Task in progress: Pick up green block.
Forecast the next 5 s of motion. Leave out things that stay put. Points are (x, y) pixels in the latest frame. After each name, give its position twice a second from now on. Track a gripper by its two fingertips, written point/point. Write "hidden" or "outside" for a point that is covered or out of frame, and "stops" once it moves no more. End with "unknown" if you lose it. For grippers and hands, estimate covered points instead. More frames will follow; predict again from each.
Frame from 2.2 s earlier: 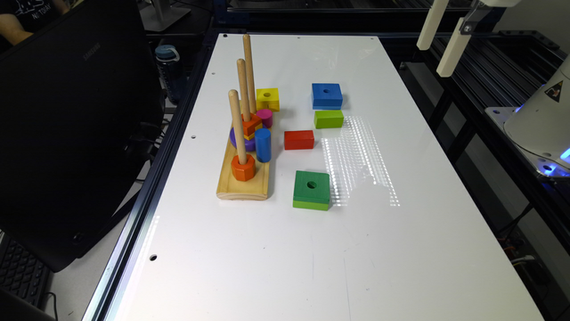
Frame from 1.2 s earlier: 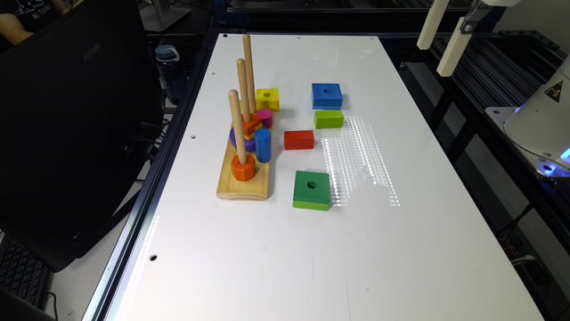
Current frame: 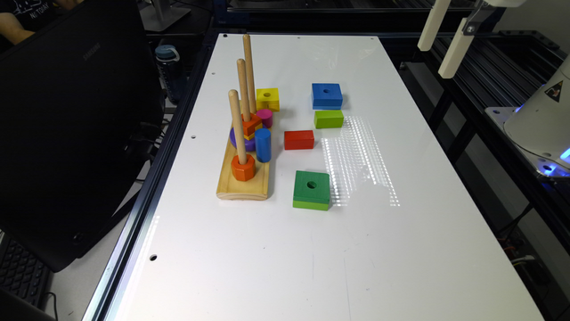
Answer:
white robot gripper: (445, 76)/(424, 49) (426, 75)/(407, 48) (406, 75)/(390, 48) (387, 74)/(373, 47) (369, 74)/(357, 47) (353, 81)/(343, 52) (338, 92)/(330, 61) (327, 108)/(320, 74) (331, 120)/(323, 82) (339, 131)/(331, 90) (344, 142)/(334, 99)

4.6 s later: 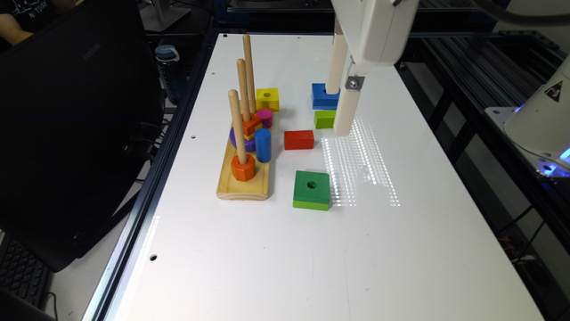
white robot gripper: (341, 134)/(332, 92) (345, 144)/(335, 101) (337, 161)/(329, 118) (322, 173)/(316, 130) (302, 181)/(300, 138) (300, 187)/(298, 144) (300, 195)/(298, 153) (299, 203)/(298, 161) (299, 207)/(299, 165) (301, 210)/(300, 168) (301, 213)/(301, 171)

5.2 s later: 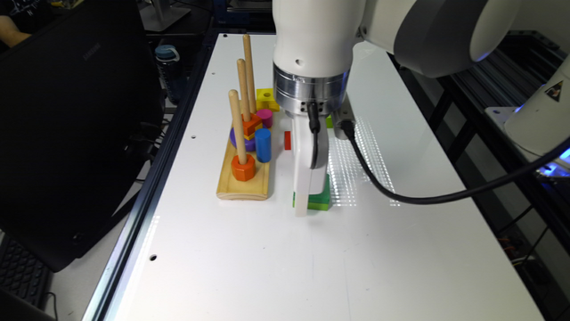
two-tone green square block: (312, 190) (312, 190) (312, 191) (312, 191) (312, 192) (312, 193) (312, 193) (312, 193) (312, 193) (311, 184) (314, 167)
white robot gripper: (301, 214)/(301, 172) (303, 216)/(302, 174) (305, 217)/(304, 176) (306, 219)/(305, 179) (307, 219)/(306, 181) (307, 218)/(306, 183) (306, 218)/(306, 184) (306, 218)/(306, 184) (306, 218)/(306, 184) (306, 208)/(305, 174) (309, 192)/(307, 157)

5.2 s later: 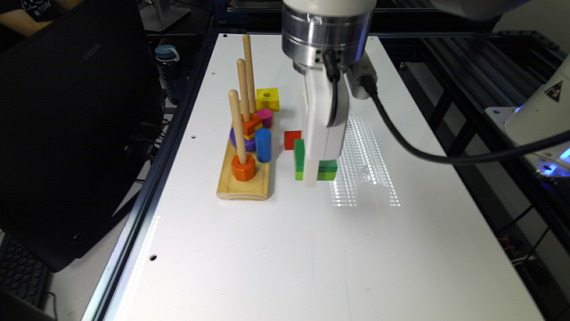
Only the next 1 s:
two-tone green square block: (315, 160) (321, 132) (327, 104)
white robot gripper: (310, 185)/(308, 150) (315, 158)/(312, 123) (321, 131)/(316, 96)

